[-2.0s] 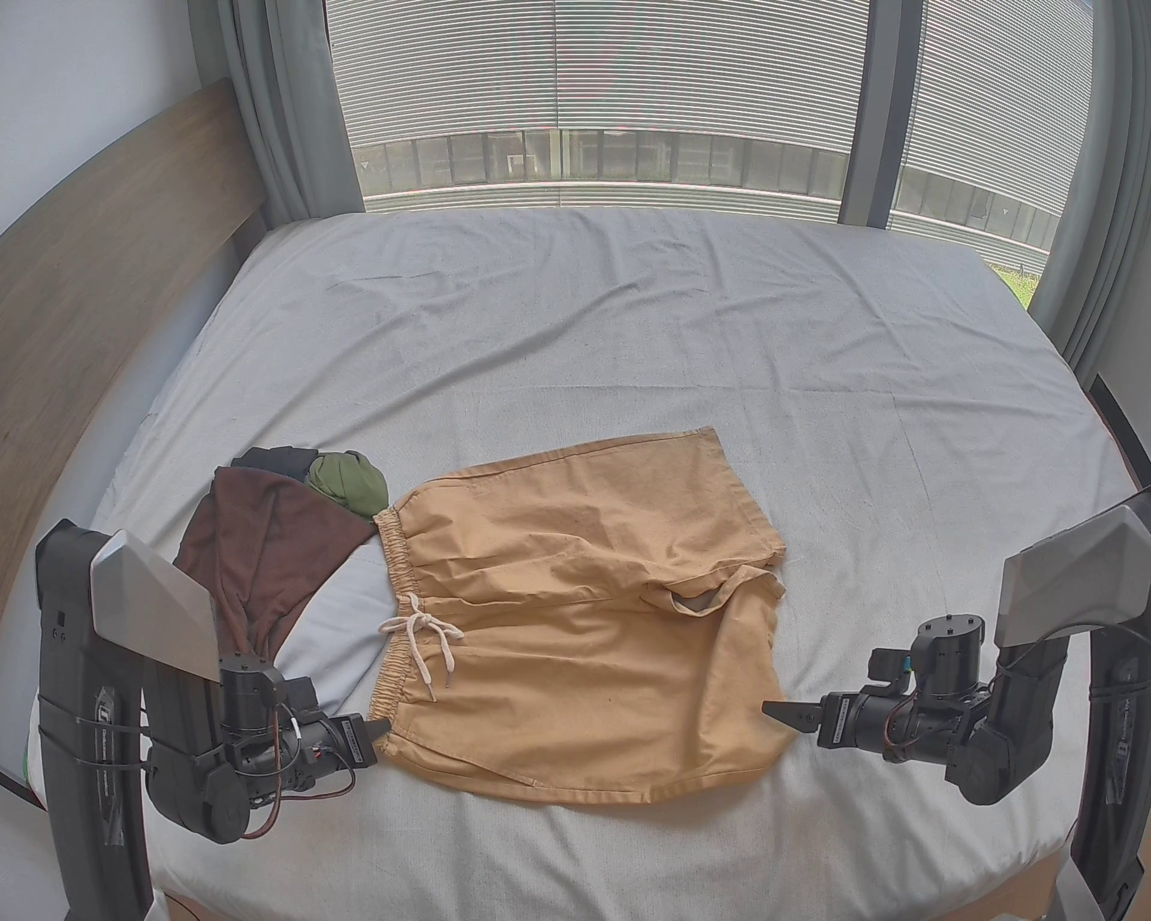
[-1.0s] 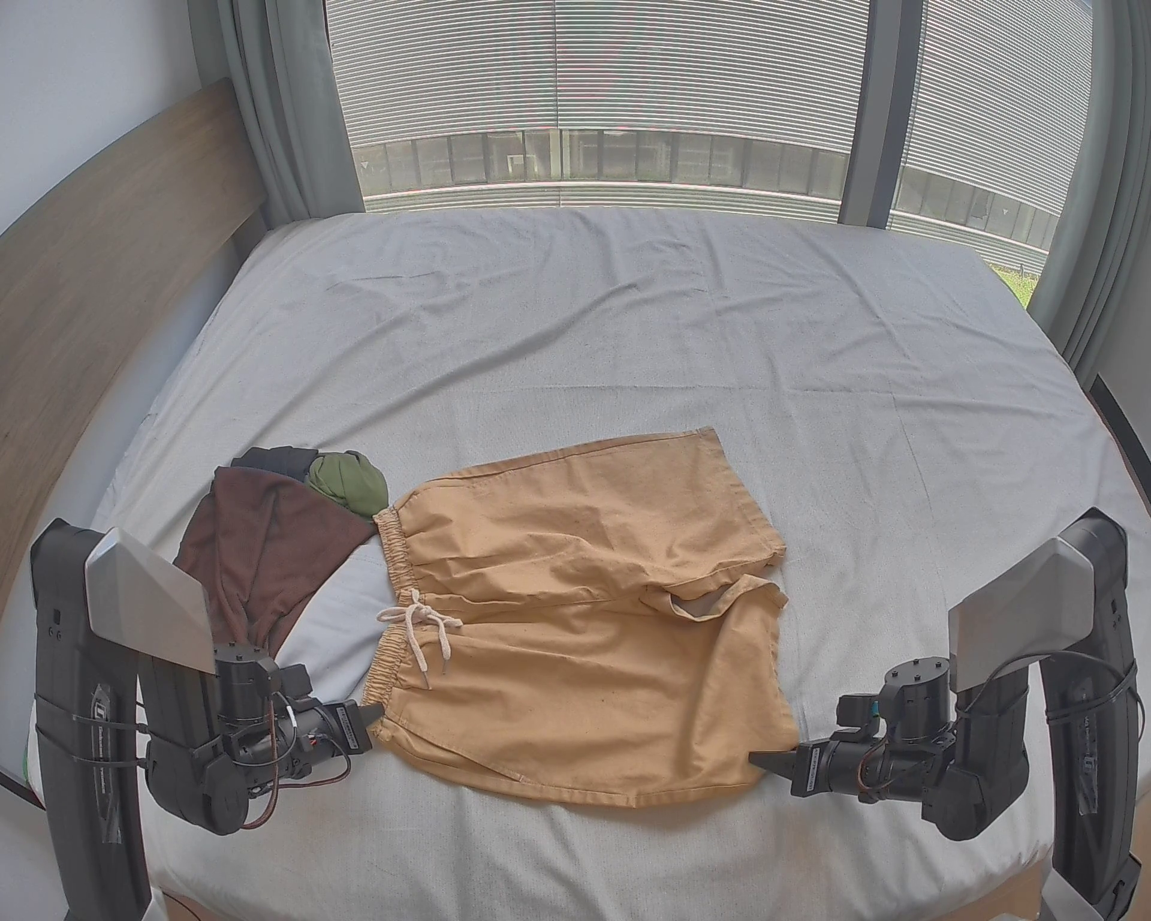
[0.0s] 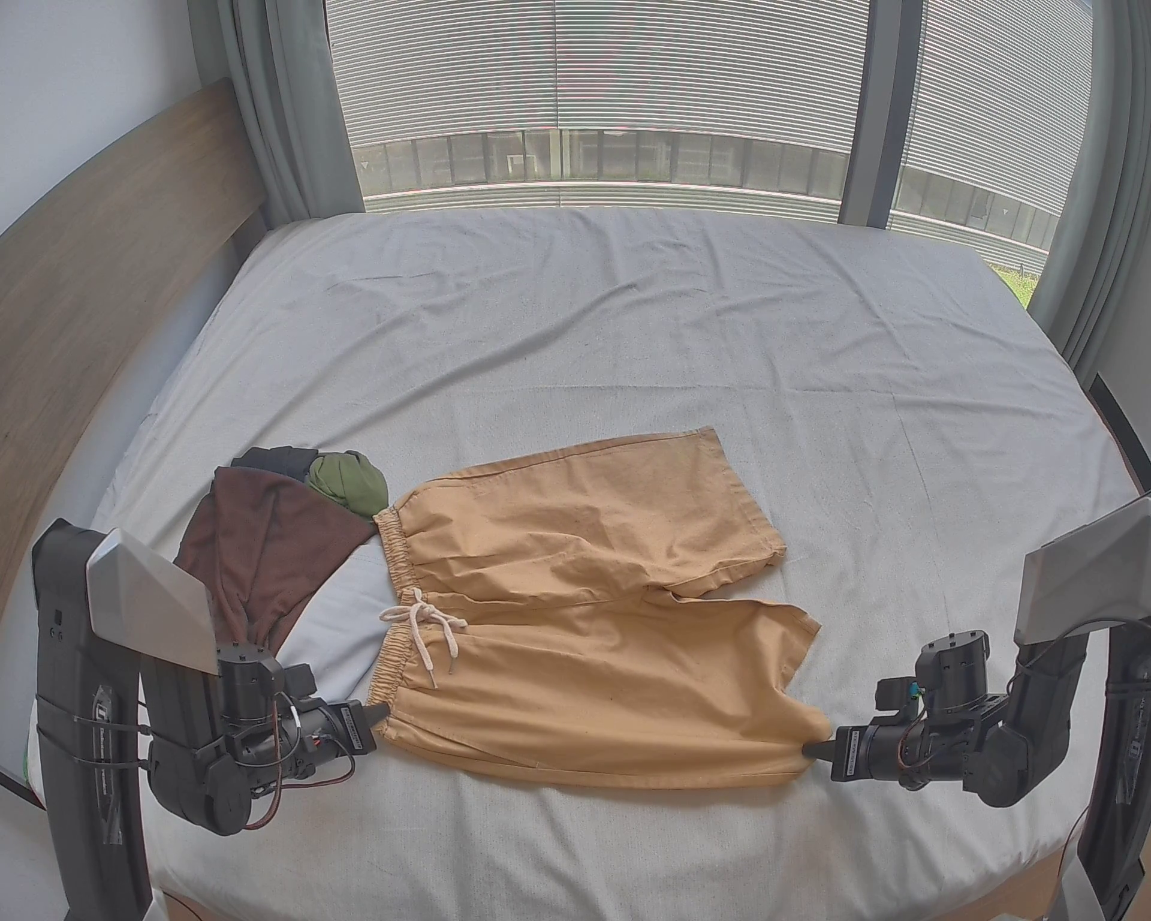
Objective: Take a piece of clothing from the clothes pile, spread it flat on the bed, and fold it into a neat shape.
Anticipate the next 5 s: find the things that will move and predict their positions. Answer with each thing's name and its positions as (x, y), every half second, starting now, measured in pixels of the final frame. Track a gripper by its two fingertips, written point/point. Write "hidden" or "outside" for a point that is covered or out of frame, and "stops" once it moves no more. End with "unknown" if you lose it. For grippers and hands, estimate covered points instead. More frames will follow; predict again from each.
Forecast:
robot's left gripper: (378, 705)/(382, 704) (377, 707)/(381, 707) (377, 708)/(382, 707) (379, 708)/(384, 708) (380, 709)/(385, 708) (380, 713)/(385, 713) (382, 737)/(386, 736) (371, 750)/(376, 750) (354, 745)/(401, 746) (348, 703)/(408, 700) (350, 692)/(410, 689)
robot's right gripper: (810, 743)/(813, 743) (792, 736)/(849, 734) (772, 740)/(830, 735) (740, 772)/(794, 761) (750, 784)/(805, 772) (763, 787)/(808, 777) (792, 801)/(794, 800) (797, 800)/(800, 799) (784, 799)/(816, 794) (803, 669)/(854, 670) (792, 618)/(842, 622)

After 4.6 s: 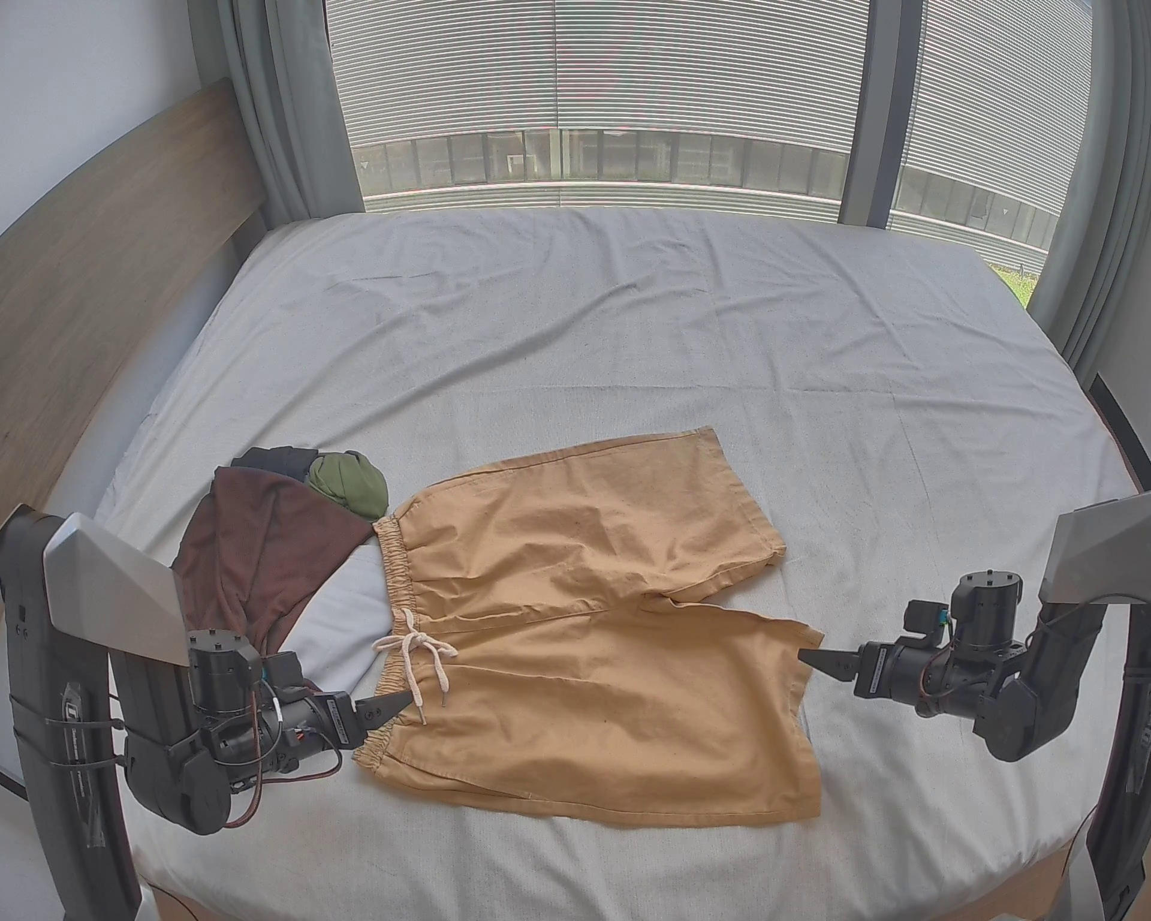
robot's left gripper: (349, 698)/(409, 695) (350, 691)/(410, 688) (349, 689)/(409, 686) (350, 690)/(409, 687) (349, 697)/(408, 694) (344, 721)/(403, 718) (344, 742)/(404, 738) (354, 747)/(414, 742) (384, 746)/(389, 746) stops
robot's right gripper: (803, 649)/(853, 651) (789, 618)/(839, 622) (806, 631)/(809, 632) (806, 608)/(809, 608) (808, 576)/(810, 576) (786, 570)/(836, 577) (793, 597)/(845, 598) (797, 599)/(849, 600) (797, 605)/(849, 606) (791, 697)/(846, 695) (769, 752)/(825, 742)

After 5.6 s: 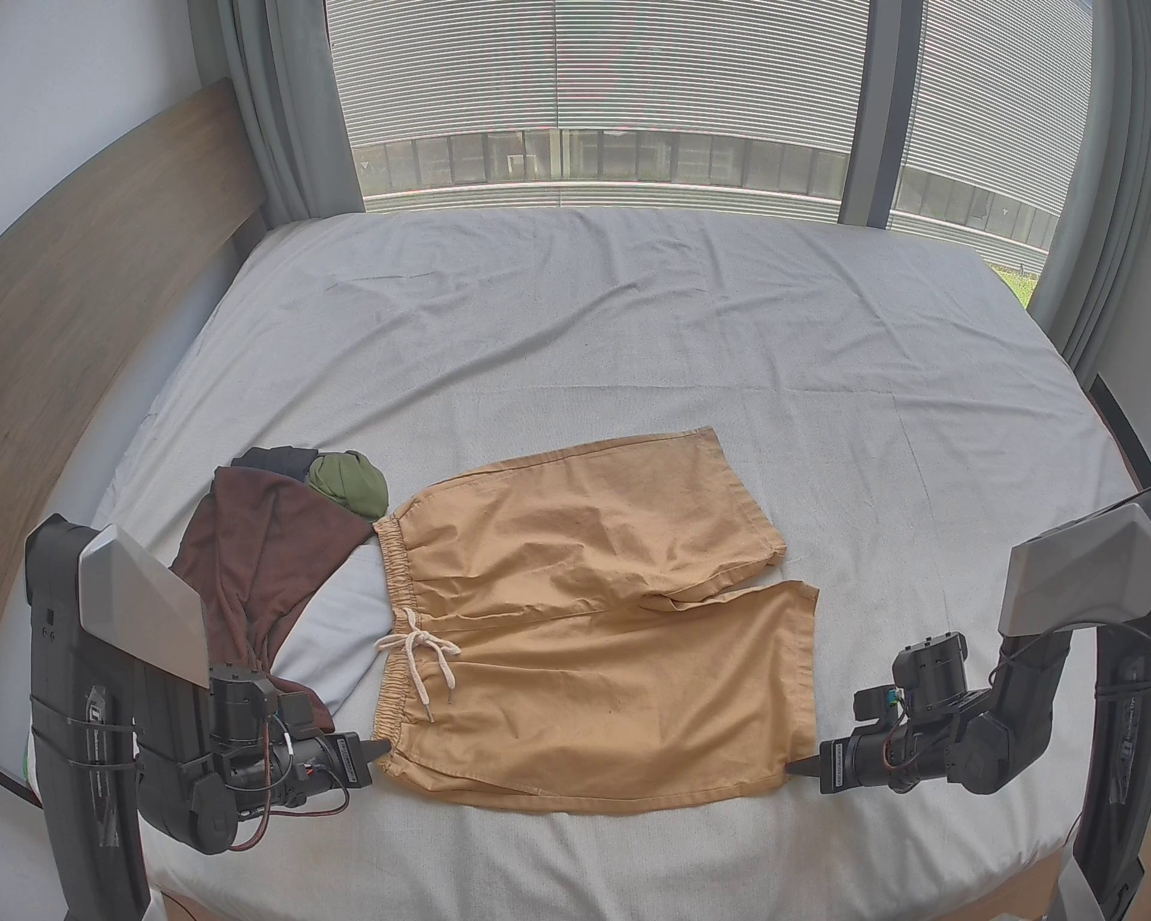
tan shorts: (595, 628) (595, 630) (593, 631) (588, 603) (587, 578) (586, 554) (592, 545) (598, 540) (602, 535) stops
robot's left gripper: (384, 744)/(388, 743) (377, 739)/(381, 739) (372, 751)/(377, 751) (366, 667)/(370, 666) (357, 614)/(360, 612) (346, 576)/(349, 574) (345, 588)/(348, 586) (345, 574)/(348, 571) (353, 574)/(356, 571) (346, 552)/(350, 549) (355, 540)/(359, 537)
robot's right gripper: (788, 762)/(798, 760) (797, 770)/(801, 769) (802, 758)/(805, 757) (822, 675)/(825, 674) (829, 615)/(832, 614) (822, 559)/(825, 559) (824, 535)/(826, 535) (822, 477)/(824, 478) (817, 438)/(820, 439) (800, 406)/(803, 406) (779, 411)/(782, 411)

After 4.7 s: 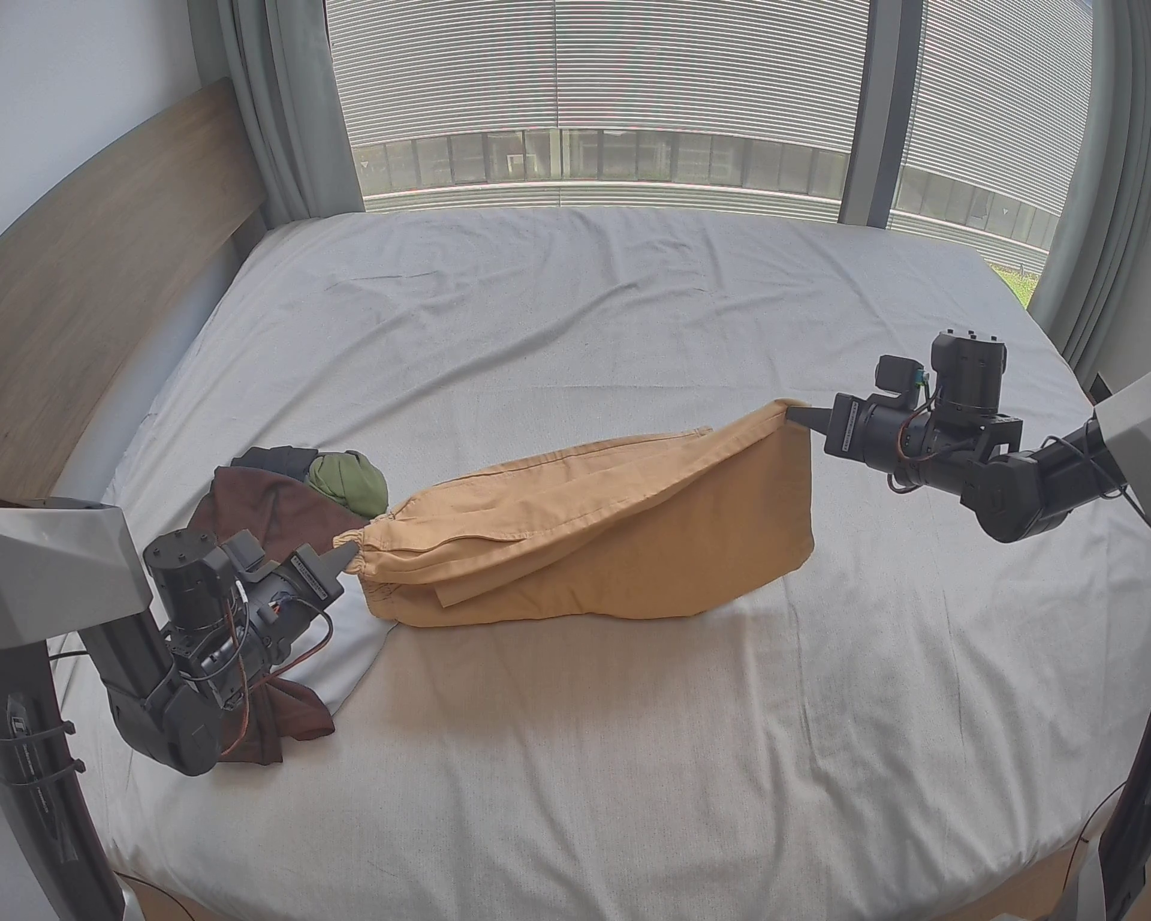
robot's left gripper: (348, 548)/(352, 545) (359, 536)/(363, 533) (357, 514)/(360, 511) (354, 516)/(357, 513) (330, 526)/(364, 476) (321, 518)/(353, 465) (348, 550)/(395, 514) (355, 568)/(410, 544) stops
robot's right gripper: (792, 408)/(795, 408) (773, 411)/(776, 412) (766, 406)/(769, 407) (759, 407)/(762, 408) (747, 375)/(769, 383) (731, 394)/(785, 412) (720, 520)/(782, 534) (708, 580)/(771, 592) (700, 574)/(758, 595) (688, 535)/(740, 562) (668, 535)/(720, 560)

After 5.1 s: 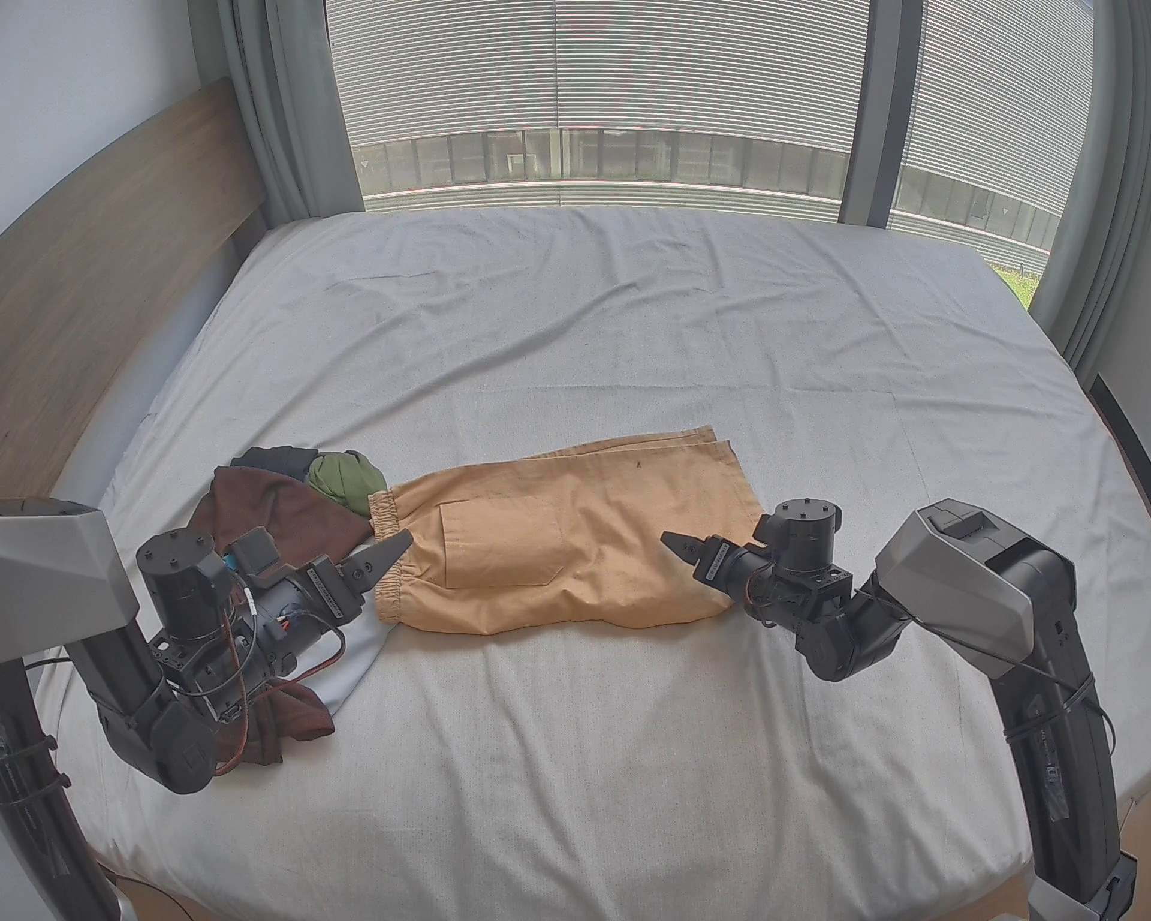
tan shorts: (583, 540) (591, 544) (605, 556) (641, 599) (667, 628) stops
robot's left gripper: (353, 562)/(407, 536) (352, 563)/(405, 536) (350, 559)/(403, 531) (351, 560)/(403, 532) (352, 563)/(405, 536) (355, 570)/(408, 543) (365, 591)/(418, 564) (402, 633)/(454, 605) (420, 661)/(474, 635) (443, 667)/(496, 643) (465, 651)/(519, 627)
robot's right gripper: (667, 532)/(719, 558) (696, 552)/(700, 554) (724, 562)/(728, 564) (773, 636)/(777, 637) (803, 670)/(807, 670) (773, 731)/(841, 728) (693, 746)/(761, 731) (653, 648)/(715, 634) (707, 580)/(764, 575) (714, 568)/(771, 565) (714, 567)/(770, 564)

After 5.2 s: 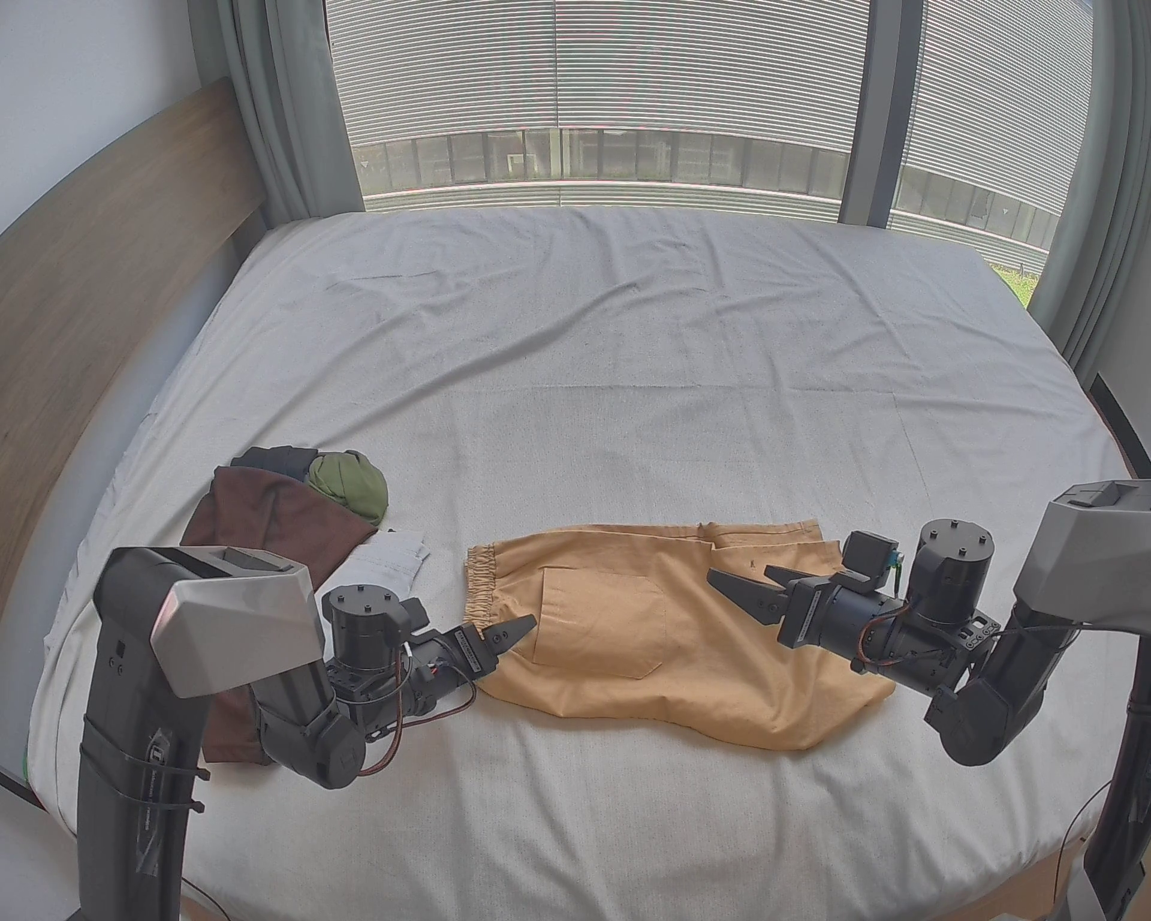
tan shorts: (669, 630) (648, 634) (626, 639) (599, 644) (576, 648) (581, 650) (597, 650) (613, 649) (629, 648) (647, 649) (662, 649)
robot's left gripper: (477, 643)/(531, 619) (483, 634)/(525, 612) (452, 632)/(460, 627) (388, 641)/(395, 636) (352, 636)/(359, 632) (387, 628)/(395, 623) (444, 608)/(453, 605) (511, 596)/(520, 593) (555, 596)/(565, 593) (600, 599)/(610, 595) (635, 593)/(645, 590)
robot's right gripper: (714, 568)/(770, 564) (712, 570)/(769, 566) (710, 581)/(767, 577) (704, 598)/(761, 593) (695, 612)/(753, 604) (697, 616)/(755, 607) (710, 605)/(766, 595) (742, 580)/(798, 569) (767, 562)/(821, 555) (777, 548)/(831, 543) (789, 535)/(842, 532)

